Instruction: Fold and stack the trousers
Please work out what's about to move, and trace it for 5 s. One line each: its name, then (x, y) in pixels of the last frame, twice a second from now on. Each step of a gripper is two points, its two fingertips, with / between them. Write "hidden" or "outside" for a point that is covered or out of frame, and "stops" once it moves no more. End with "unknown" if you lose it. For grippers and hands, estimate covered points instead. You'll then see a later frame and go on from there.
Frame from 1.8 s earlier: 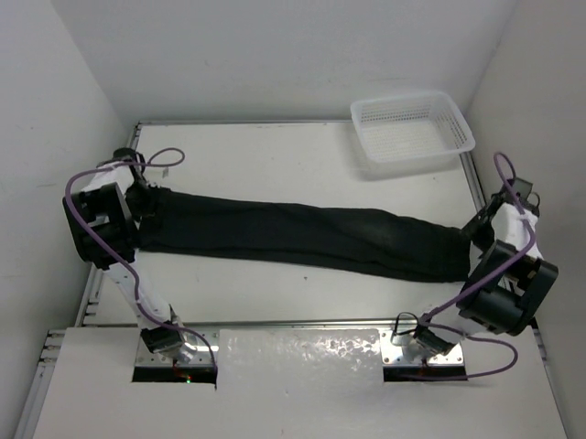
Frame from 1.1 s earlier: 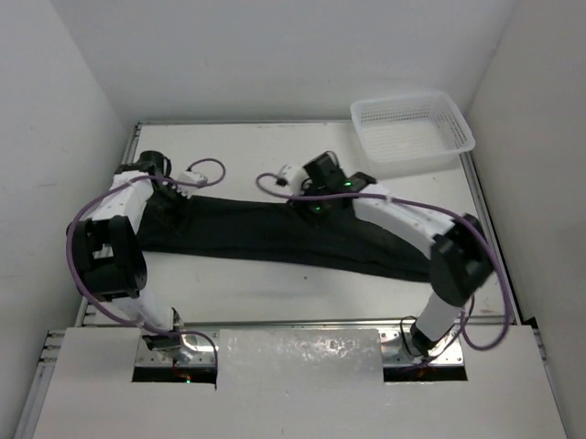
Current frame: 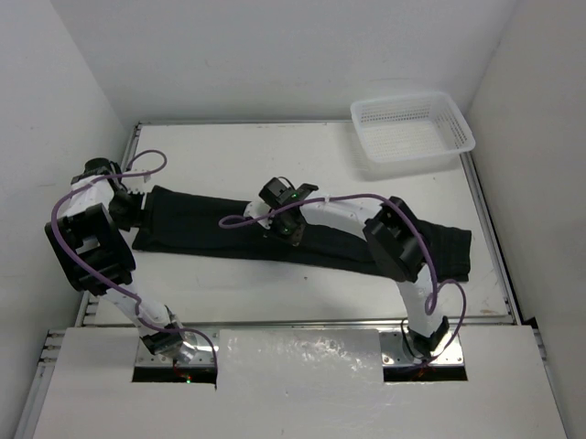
black trousers: (307, 237) (307, 239) (306, 240) (306, 240) (306, 238) (304, 237) (304, 237) (300, 237) (283, 235) (304, 234) (317, 235)
robot's left gripper: (132, 230)/(150, 231) (134, 234)/(152, 235) (134, 235)/(152, 236) (156, 215)/(173, 220) (164, 238)/(180, 238) (141, 229)/(159, 228) (118, 245)/(141, 237) (140, 246)/(140, 246) (119, 209)/(119, 209) (245, 191)/(245, 191) (284, 214)/(284, 214)
robot's right gripper: (291, 243)/(291, 243) (291, 256)/(291, 256) (288, 269)/(292, 251) (334, 223)/(334, 223) (395, 260)/(395, 260) (415, 228)/(420, 232) (421, 225)/(432, 232) (430, 233)/(441, 240) (424, 241)/(434, 248) (415, 240)/(425, 247) (412, 242)/(422, 249)

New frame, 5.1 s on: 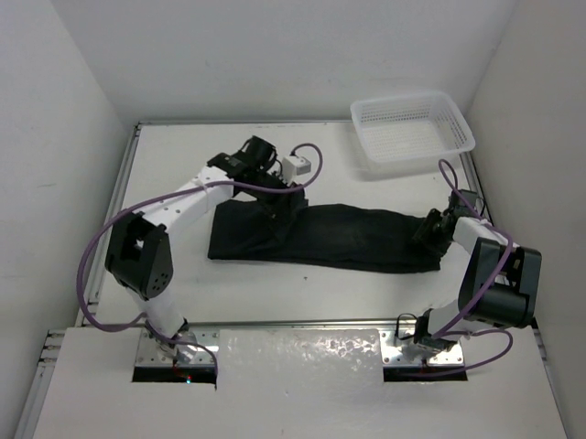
black trousers: (319, 235) (319, 240) (319, 240) (318, 239) (318, 239) (273, 204) (284, 211) (303, 221) (309, 223) stops
robot's left gripper: (289, 219)/(289, 219) (303, 239)/(312, 260) (228, 205)/(239, 210) (213, 233)/(231, 236) (227, 235)/(227, 235) (197, 166)/(198, 166) (270, 180)/(270, 181) (325, 211)/(325, 211) (352, 202)/(361, 223) (265, 170)/(271, 174) (264, 199)/(272, 202)
robot's right gripper: (412, 242)/(422, 249) (406, 236)/(418, 243) (324, 216)/(335, 216) (303, 240)/(309, 240) (306, 229)/(314, 229) (374, 232)/(385, 234) (367, 237)/(377, 241) (359, 235)/(368, 239) (379, 233)/(389, 238) (363, 195)/(367, 196) (340, 232)/(341, 232)

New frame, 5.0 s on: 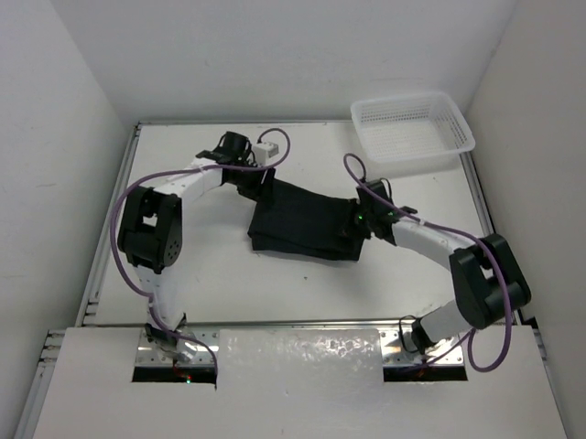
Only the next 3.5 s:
robot's left gripper: (264, 199)/(272, 203) (259, 216)/(269, 220) (244, 196)/(258, 202) (250, 231)/(258, 238) (246, 228)/(256, 237) (242, 203)/(256, 216) (183, 179)/(205, 185) (174, 180)/(197, 185)
robot's right gripper: (340, 232)/(342, 232) (359, 236)/(361, 236) (357, 209)/(360, 209) (342, 196)/(344, 197) (344, 186)/(347, 187) (379, 156)/(395, 162) (428, 207)/(451, 224) (424, 209)/(444, 225)

